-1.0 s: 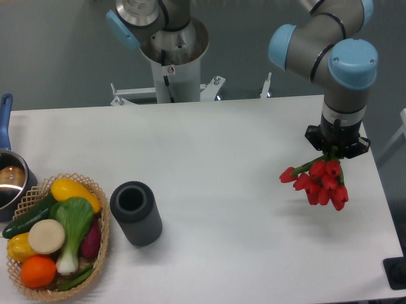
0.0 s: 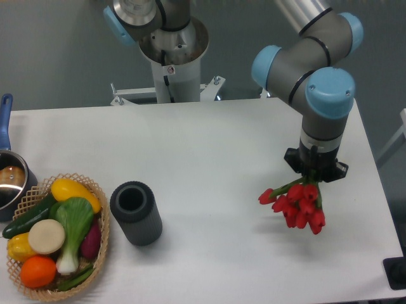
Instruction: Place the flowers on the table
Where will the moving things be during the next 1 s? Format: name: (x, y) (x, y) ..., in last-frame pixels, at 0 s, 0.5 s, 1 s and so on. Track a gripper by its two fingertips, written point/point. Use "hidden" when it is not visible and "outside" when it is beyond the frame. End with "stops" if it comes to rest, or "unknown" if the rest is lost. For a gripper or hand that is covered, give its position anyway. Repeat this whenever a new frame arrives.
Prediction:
red tulip bouquet: (299, 201) (275, 234) (275, 234)
robot gripper: (307, 181)/(318, 182) (280, 196)/(310, 205) (282, 185)/(324, 196)

